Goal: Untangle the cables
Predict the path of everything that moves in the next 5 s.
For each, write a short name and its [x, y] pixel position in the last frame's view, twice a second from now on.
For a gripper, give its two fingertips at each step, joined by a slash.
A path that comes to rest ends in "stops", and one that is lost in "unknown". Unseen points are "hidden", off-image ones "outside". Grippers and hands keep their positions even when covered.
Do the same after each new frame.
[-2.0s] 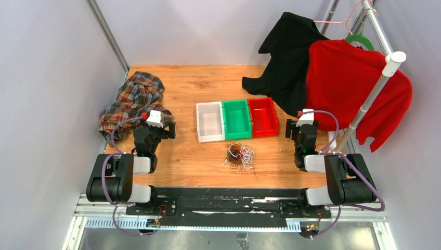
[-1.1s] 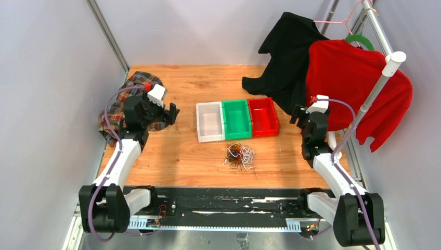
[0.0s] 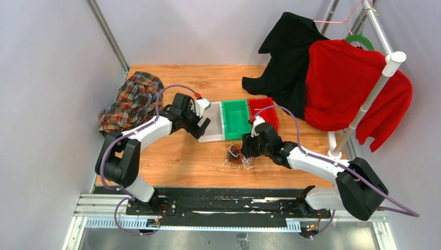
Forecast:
white cable: [243, 156] [237, 157] [230, 158] [224, 159] [223, 155] [221, 153] [220, 151] [211, 152] [207, 153] [209, 152] [211, 150]
white cable: [243, 158] [237, 160] [229, 160] [223, 162] [221, 159] [220, 157] [216, 155] [208, 156] [204, 157] stops
orange cable: [236, 153] [229, 153] [224, 155] [218, 159] [217, 157] [215, 156] [208, 156] [199, 156] stops
black cable: [234, 158] [228, 159] [224, 161] [220, 164] [217, 162] [215, 161] [208, 160] [199, 160] stops
robot's left gripper: [192, 122]/[204, 133] [189, 113]/[203, 124] [208, 124]/[215, 138] [217, 141]/[220, 153] [219, 150]/[219, 150] [217, 149]/[217, 149] [211, 149]/[211, 149] [199, 149]/[199, 150] stops
robot's right gripper: [241, 151]/[250, 147] [234, 151]/[236, 150] [228, 151]/[229, 150] [222, 152]/[222, 151] [224, 152]/[226, 150] [227, 148]/[234, 143] [233, 143]/[233, 143] [255, 126]/[255, 126] [234, 136]/[240, 133] [212, 152]/[217, 148] [217, 142]/[217, 142]

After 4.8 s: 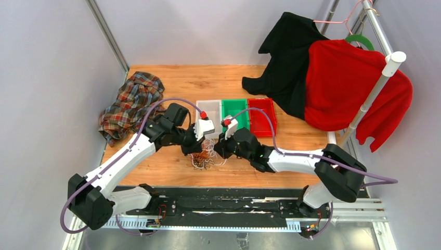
white cable: [209, 151] [215, 147] [215, 141] [211, 139] [208, 139] [208, 133] [206, 118] [192, 104] [198, 95] [230, 92] [250, 92]
black cable: [199, 162] [194, 159] [191, 159] stops
robot's left gripper: [202, 151]/[202, 151] [195, 149]/[198, 159] [203, 131]/[208, 151] [211, 131]/[215, 147] [218, 136]/[219, 138] [217, 121]/[217, 121] [212, 109]/[212, 109] [204, 86]/[204, 86] [191, 58]/[191, 58] [239, 80]/[239, 80] [260, 79]/[260, 79]
robot's right gripper: [212, 147]/[213, 147] [233, 134]/[233, 134] [225, 125]/[225, 124] [214, 120]/[214, 120] [212, 119]/[212, 118] [222, 133]/[230, 120] [206, 143]/[215, 129] [191, 146]/[199, 136] [199, 149]/[210, 138] [248, 117]/[265, 115] [277, 116]/[294, 120]

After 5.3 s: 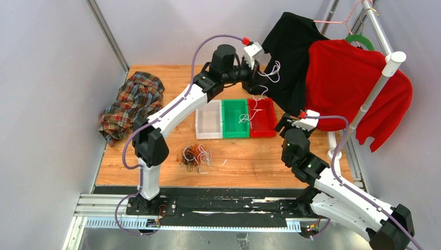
white cable: [261, 91] [266, 90] [270, 86] [264, 102] [261, 116] [260, 121] [259, 124] [255, 127] [250, 132] [250, 132] [251, 129]
robot's left gripper: [268, 81]/[268, 81] [272, 73]/[272, 73] [270, 76]/[270, 76] [264, 94]/[264, 94] [254, 109]/[256, 114] [251, 98]/[258, 114] [245, 107]/[250, 124] [245, 106]/[251, 123] [246, 101]/[253, 117] [219, 93]/[229, 106] [186, 108]/[198, 122]
robot's right gripper: [284, 115]/[300, 121] [284, 116]/[299, 121] [285, 116]/[300, 122] [287, 118]/[301, 124] [287, 119]/[302, 124] [286, 117]/[301, 123] [263, 116]/[278, 117] [251, 122]/[264, 119] [261, 120]/[275, 117] [246, 133]/[258, 130] [250, 134]/[251, 134]

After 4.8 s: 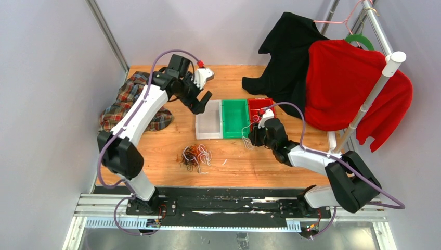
white cable: [250, 132] [253, 122] [262, 117] [260, 115] stops
white cable: [200, 156] [200, 156] [200, 156] [200, 156] [200, 156] [200, 156] [200, 156] [199, 157] [199, 157] [210, 150] [221, 144]
orange cable: [195, 153] [195, 153] [195, 153] [195, 153] [195, 153] [195, 153] [195, 153] [194, 153] [194, 153] [200, 152] [205, 151]
robot's left gripper: [192, 98]/[204, 111] [183, 120]/[192, 134] [183, 125]/[192, 140] [183, 129]/[192, 144] [183, 132]/[191, 147] [184, 145]/[189, 157] [188, 151]/[189, 152] [189, 150]/[189, 150] [188, 151]/[188, 151] [184, 154]/[184, 154] [180, 154]/[180, 154]
robot's right gripper: [249, 135]/[252, 134] [258, 112]/[258, 112] [268, 101]/[268, 101] [265, 105]/[265, 105] [259, 117]/[271, 115] [253, 109]/[267, 107] [233, 133]/[244, 127] [205, 164]/[214, 153] [208, 159]/[209, 158] [230, 144]/[231, 144] [272, 117]/[273, 117]

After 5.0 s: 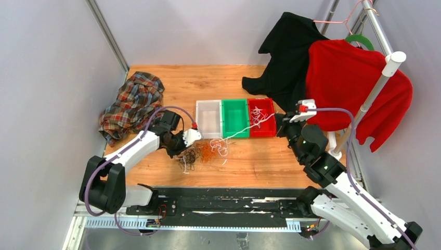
white cable: [223, 143] [200, 153] [198, 153] [196, 154] [197, 154] [217, 150] [250, 138] [259, 135] [276, 126] [268, 124] [250, 129]
orange cable: [205, 151] [189, 153] [189, 154] [190, 155] [192, 156] [205, 152] [239, 148] [237, 152] [242, 149] [251, 147] [250, 145]
black cable: [187, 157] [175, 161] [178, 155] [178, 154] [179, 153] [181, 151] [203, 148] [198, 154] [192, 148] [211, 150] [212, 150]
robot's left gripper: [179, 154]/[179, 154] [166, 156]/[166, 156] [179, 144]/[179, 144] [179, 147]/[179, 147] [175, 145]/[175, 145] [164, 144]/[164, 144] [153, 155]/[153, 155] [145, 155]/[145, 155] [139, 152]/[139, 153] [160, 130]/[160, 133] [192, 103]/[200, 122]
robot's right gripper: [276, 113]/[276, 113] [312, 82]/[312, 82] [256, 111]/[262, 109] [203, 158]/[210, 149] [208, 155]/[208, 154] [241, 146]/[242, 146] [288, 127]/[289, 127] [319, 109]/[319, 110] [335, 84]/[335, 84] [290, 72]/[291, 72] [243, 91]/[243, 91]

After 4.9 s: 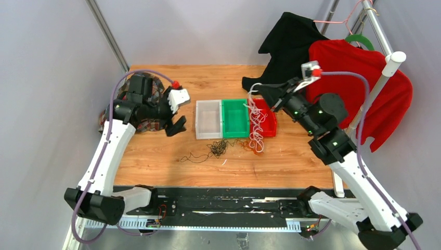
white cable: [256, 126] [241, 131] [230, 132] [221, 128] [216, 126] [211, 105] [212, 97] [226, 98] [242, 99] [258, 100] [264, 112]
orange cable: [251, 146] [243, 148] [234, 153] [227, 152] [221, 152] [218, 159] stops
black cable: [212, 150] [211, 150] [210, 151] [205, 152] [199, 152] [202, 152] stops
robot's left gripper: [179, 110]/[186, 129] [219, 100]/[227, 119] [230, 107]/[230, 107] [228, 104]/[228, 104] [225, 104]/[225, 104] [219, 84]/[219, 84] [214, 60]/[214, 60] [241, 80]/[241, 80] [267, 82]/[267, 82] [269, 85]/[269, 85] [271, 116]/[271, 117]
robot's right gripper: [257, 86]/[257, 86] [223, 93]/[223, 93] [220, 88]/[220, 87] [233, 128]/[244, 119] [212, 130]/[218, 123] [212, 150]/[215, 147] [211, 161]/[220, 153] [235, 133]/[248, 128] [273, 126]/[285, 129] [279, 128]/[290, 132] [289, 125]/[300, 131]

